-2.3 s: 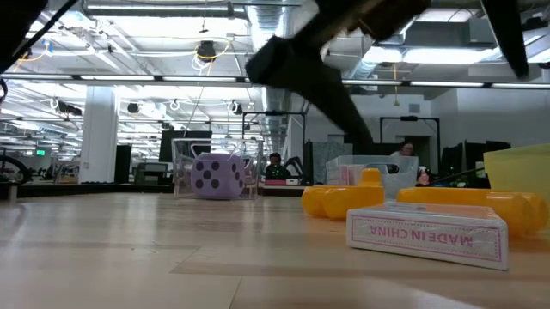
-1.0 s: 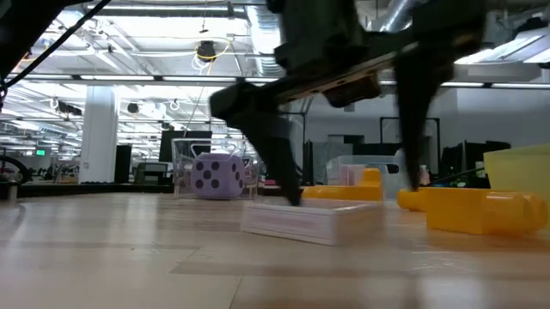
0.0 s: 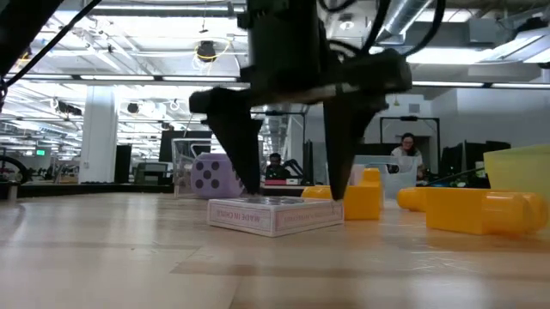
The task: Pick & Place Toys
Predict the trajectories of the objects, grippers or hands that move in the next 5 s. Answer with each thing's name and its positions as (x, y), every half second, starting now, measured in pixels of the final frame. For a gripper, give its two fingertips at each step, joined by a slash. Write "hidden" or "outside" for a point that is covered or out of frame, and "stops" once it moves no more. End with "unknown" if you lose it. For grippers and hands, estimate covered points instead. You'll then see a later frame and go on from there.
pink and white card box: (276, 215) (276, 215) (277, 216) (282, 196) (325, 120) hidden hidden hidden hidden hidden hidden
robot's left gripper: (252, 187)/(331, 191) (246, 201)/(325, 208) (225, 216)/(306, 229) (230, 223)/(295, 231) (310, 116)/(378, 71) outside outside outside outside outside outside

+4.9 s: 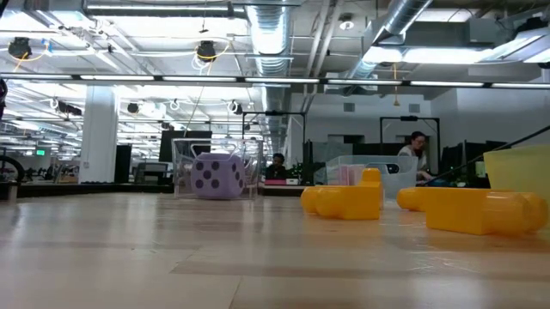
pink and white card box: hidden hidden (410, 3) (419, 22) hidden hidden hidden hidden hidden hidden hidden
robot's right gripper: outside outside outside (420, 11)/(423, 16) outside outside outside outside outside outside outside

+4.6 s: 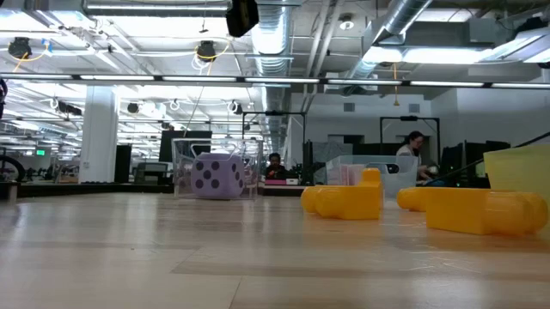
pink and white card box: hidden hidden hidden hidden hidden hidden (370, 31) (388, 85) (376, 125) (372, 151) (371, 171)
robot's left gripper: outside outside outside outside outside outside (263, 1)/outside outside outside stops
robot's right gripper: outside outside outside outside outside outside (359, 25)/(361, 31) (380, 84)/(385, 86) (367, 122)/(372, 123) (362, 149)/(368, 149) (359, 167)/(364, 167)

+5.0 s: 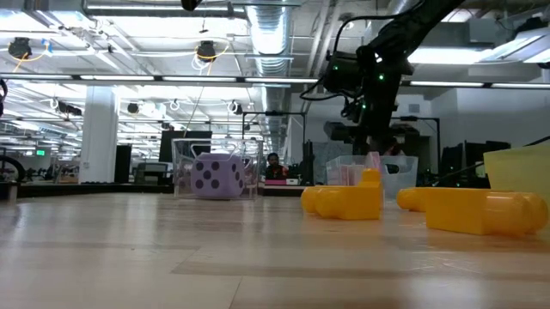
pink and white card box: (371, 171) (371, 171) (371, 174) (369, 182) (369, 182) (369, 182) (367, 182) (367, 182) (364, 182) (358, 183) (358, 183)
robot's right gripper: (359, 167)/(364, 167) (359, 167)/(364, 167) (356, 167)/(365, 167) (354, 154)/(365, 155) (373, 155)/(374, 155) (373, 167)/(373, 167) (363, 167)/(363, 167) (372, 168)/(372, 168) (363, 168)/(363, 168) (360, 167)/(360, 167) (370, 133)/(372, 134)

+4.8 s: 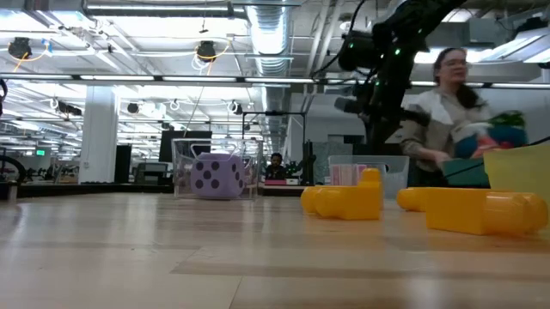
yellow toy block: (424, 199) (424, 199) (424, 199) (424, 199) (424, 199) (424, 199) (424, 199) (424, 199) (421, 199) (407, 183) (403, 123)
robot's right gripper: (368, 154)/(368, 154) (370, 89)/(374, 91) (395, 33)/(397, 54) (434, 72)/(409, 88) (445, 143)/(417, 148) (435, 182)/(414, 179) (436, 191)/(415, 187) (443, 208)/(419, 204) (436, 207)/(424, 205) (419, 190)/(411, 189) (404, 136)/(399, 140)

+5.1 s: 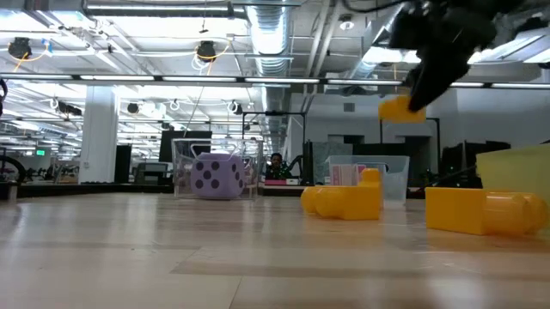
yellow toy block: (341, 203) (341, 203) (341, 203) (341, 203) (341, 203) (341, 203) (341, 203) (341, 203) (341, 203) (341, 203) (310, 201)
robot's left gripper: outside outside outside outside outside outside outside (350, 12)/outside (389, 86)/(386, 50) (391, 160)/(385, 144) (330, 208)/(322, 204)
robot's right gripper: (406, 116)/(401, 121) (521, 66)/(509, 81) outside outside outside outside outside outside outside outside outside

